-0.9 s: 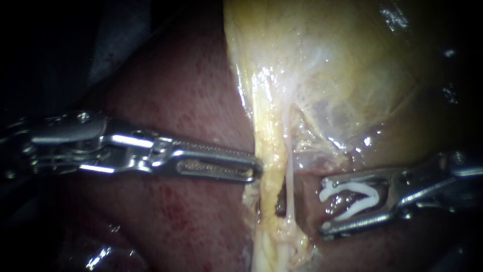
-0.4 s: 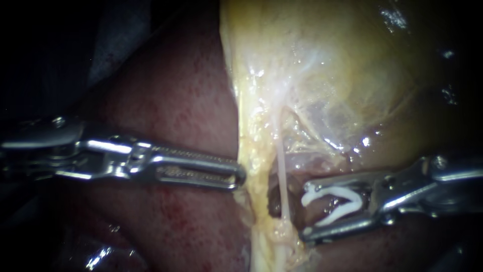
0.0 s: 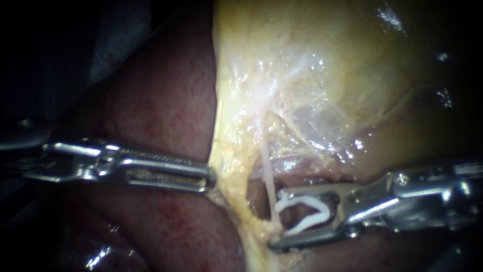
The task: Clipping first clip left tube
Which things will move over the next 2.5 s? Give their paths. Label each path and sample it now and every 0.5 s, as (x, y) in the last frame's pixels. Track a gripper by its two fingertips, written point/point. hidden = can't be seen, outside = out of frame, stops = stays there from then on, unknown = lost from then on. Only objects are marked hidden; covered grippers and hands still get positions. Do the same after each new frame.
white surgical clip: (304, 214) (282, 221) (263, 221) (245, 224) (242, 226) (240, 227)
left gripper: (215, 175)/(211, 185) (214, 183)/(210, 192) (217, 185)/(212, 194) stops
right gripper: (279, 195)/(270, 246) (263, 202)/(249, 252) (244, 204)/(232, 247) (225, 214)/(212, 252) (221, 219)/(213, 245) (218, 224)/(214, 238)

